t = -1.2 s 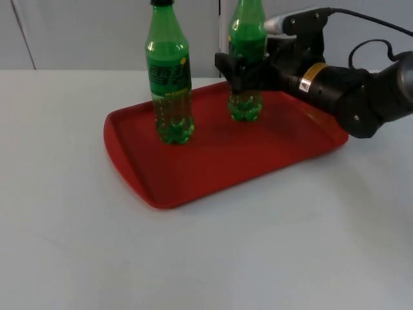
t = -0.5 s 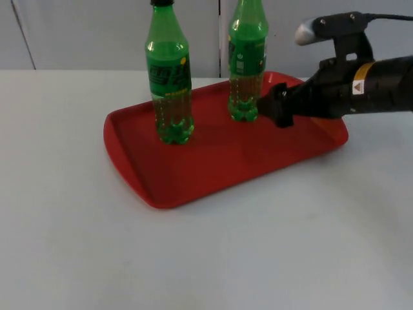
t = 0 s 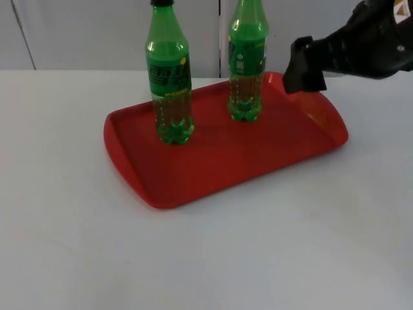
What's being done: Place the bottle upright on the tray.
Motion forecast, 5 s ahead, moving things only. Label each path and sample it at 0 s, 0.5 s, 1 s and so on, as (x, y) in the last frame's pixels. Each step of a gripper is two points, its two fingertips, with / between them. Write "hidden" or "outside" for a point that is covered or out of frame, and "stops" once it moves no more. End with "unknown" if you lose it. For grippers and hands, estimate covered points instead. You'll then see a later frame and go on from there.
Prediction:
robot's right gripper: (299, 80)/(357, 68) (318, 32)/(384, 24) (383, 7)/outside outside outside stops

